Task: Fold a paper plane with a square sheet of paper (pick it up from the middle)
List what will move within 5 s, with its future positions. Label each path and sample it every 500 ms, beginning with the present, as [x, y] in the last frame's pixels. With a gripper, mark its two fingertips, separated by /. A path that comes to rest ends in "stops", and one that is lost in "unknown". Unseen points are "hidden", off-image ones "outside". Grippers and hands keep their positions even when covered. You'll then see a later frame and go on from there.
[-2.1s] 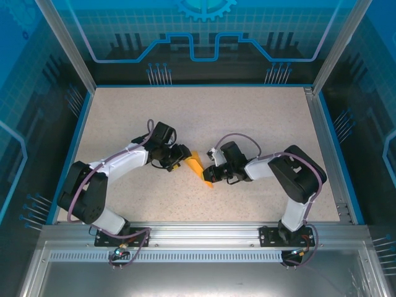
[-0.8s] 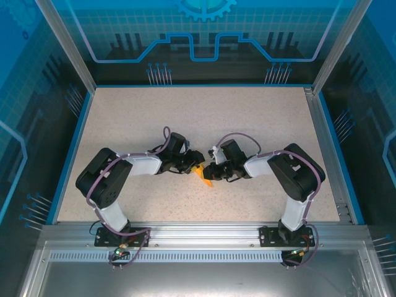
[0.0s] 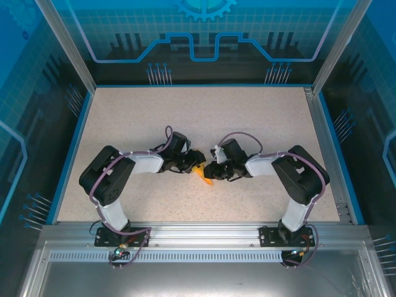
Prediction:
robot's right gripper: [204, 175]/[206, 176] [205, 174]/[205, 175] [206, 176]/[206, 176] [206, 176]/[206, 176] [205, 176]/[206, 176] [207, 177]/[208, 178] [205, 182]/[205, 182] [205, 184]/[210, 184] [204, 190]/[210, 189] [207, 189]/[208, 189] [208, 192]/[209, 190]

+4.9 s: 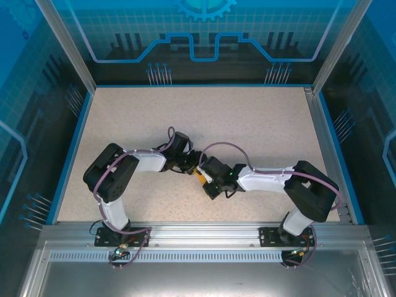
robot's left gripper: [201, 168]/[207, 163] [201, 168]/[207, 163] [201, 168]/[207, 163] [201, 168]/[207, 163] [197, 169]/[207, 159] [191, 168]/[202, 157] [189, 169]/[201, 158] [187, 166]/[197, 157] [199, 169]/[209, 161] [203, 170]/[213, 162] [204, 169]/[214, 162]
robot's right gripper: [208, 189]/[209, 188] [213, 186]/[221, 184] [209, 182]/[212, 183] [204, 182]/[205, 182] [207, 185]/[207, 185] [202, 190]/[202, 190] [203, 191]/[203, 191] [208, 185]/[208, 185] stops

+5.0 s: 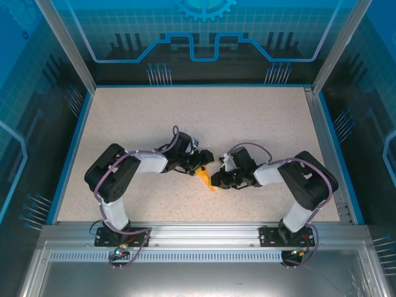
robot's right gripper: [210, 184]/[211, 184] [210, 186]/[210, 186] [211, 187]/[212, 187] [212, 190]/[213, 190] [214, 192]/[215, 192] [215, 188]/[215, 188] [208, 181]/[208, 181] [207, 180]/[207, 180] [206, 181]/[206, 181] [209, 184]/[209, 184] [215, 190]/[216, 190]

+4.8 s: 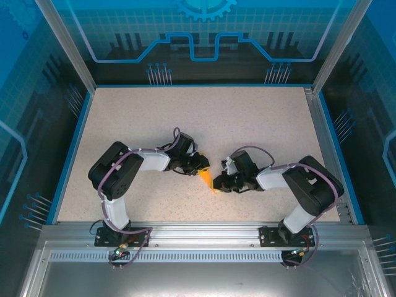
robot's right gripper: [212, 187]/[213, 187] [212, 183]/[213, 183] [204, 186]/[205, 186] [208, 187]/[208, 188] [205, 181]/[206, 181] [206, 183]/[207, 184] [210, 188]/[210, 188] [215, 193]/[216, 194] [208, 179]/[210, 179] [205, 180]/[206, 180] [206, 181]/[206, 181]

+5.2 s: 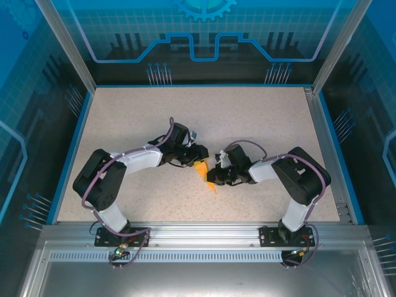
robot's left gripper: [203, 161]/[208, 157] [201, 168]/[207, 165] [197, 164]/[202, 161] [186, 152]/[191, 149] [186, 142]/[191, 139] [202, 166]/[207, 163] stops
robot's right gripper: [206, 181]/[206, 181] [206, 181]/[206, 181] [207, 181]/[207, 181] [206, 181]/[206, 181] [206, 181]/[206, 181] [207, 181]/[207, 181] [206, 179]/[206, 179] [203, 178]/[203, 178] [208, 183]/[209, 183] [205, 186]/[206, 186] [209, 188]/[210, 188]

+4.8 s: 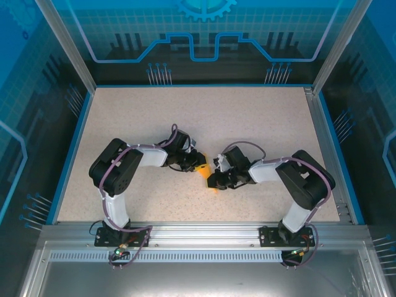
robot's left gripper: [203, 167]/[206, 165] [203, 167]/[206, 165] [203, 167]/[206, 165] [203, 167]/[206, 164] [203, 167]/[206, 164] [201, 166]/[207, 163] [185, 163]/[202, 155] [189, 170]/[207, 165] stops
robot's right gripper: [207, 186]/[208, 187] [213, 192]/[214, 192] [216, 190]/[217, 191] [204, 177]/[206, 178] [209, 185]/[211, 185] [224, 192]/[229, 192] [226, 175]/[237, 176] [223, 171]/[233, 173] [221, 171]/[231, 174] stops

